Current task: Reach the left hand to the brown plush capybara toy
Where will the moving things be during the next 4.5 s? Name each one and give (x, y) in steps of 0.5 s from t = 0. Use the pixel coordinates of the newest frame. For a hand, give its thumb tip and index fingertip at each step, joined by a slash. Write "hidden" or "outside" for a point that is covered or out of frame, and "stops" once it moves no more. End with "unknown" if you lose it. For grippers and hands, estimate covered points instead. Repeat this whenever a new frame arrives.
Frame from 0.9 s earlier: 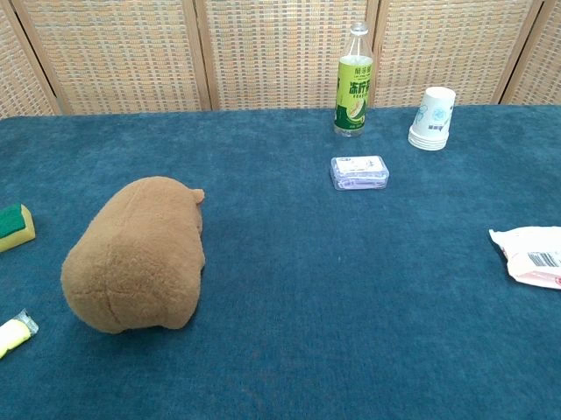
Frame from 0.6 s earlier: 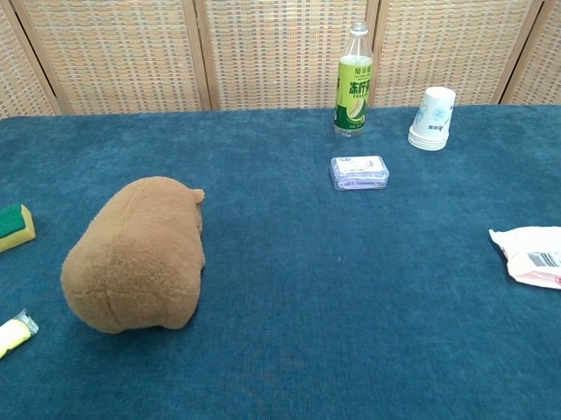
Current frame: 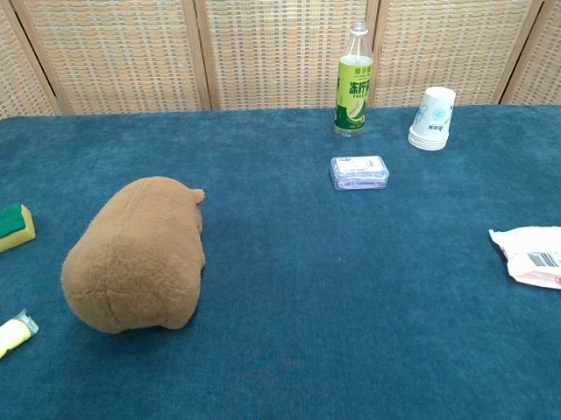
left robot hand: outside outside outside outside (85, 182)/(96, 179) (111, 194)/(120, 191) (122, 197)/(131, 190) (125, 195)/(135, 187) (122, 191)/(131, 185) (118, 191)/(127, 185)

